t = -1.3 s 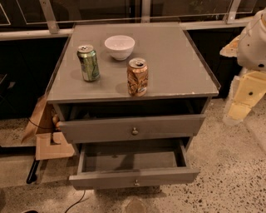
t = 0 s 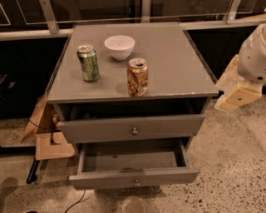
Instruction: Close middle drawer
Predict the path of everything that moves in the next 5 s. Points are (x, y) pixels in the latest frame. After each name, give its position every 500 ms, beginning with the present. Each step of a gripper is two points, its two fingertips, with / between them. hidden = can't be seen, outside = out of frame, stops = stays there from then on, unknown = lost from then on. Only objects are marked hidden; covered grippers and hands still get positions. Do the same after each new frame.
robot gripper: (216, 87)/(216, 107) (206, 119)/(206, 123) (192, 145)/(193, 148) (193, 153)/(193, 156) (193, 167)/(193, 170) (192, 180)/(192, 183) (190, 187)/(191, 190) (188, 193)/(189, 195) (182, 191)/(183, 194) (176, 189)/(176, 191) (172, 187)/(173, 189)

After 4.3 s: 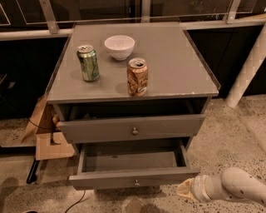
gray drawer with metal knob: (133, 163) (133, 163) (133, 163) (133, 163) (133, 159) (133, 154) (132, 148) (132, 144) (132, 141) stops
robot gripper: (177, 190)/(177, 192) (174, 188)/(174, 190) (170, 186)/(171, 188) (166, 181)/(166, 183) (163, 176)/(163, 178) (161, 170)/(161, 173) (159, 164)/(159, 167) (157, 159)/(157, 162) (156, 157)/(156, 159) (157, 159)/(157, 162) (160, 166)/(160, 168)

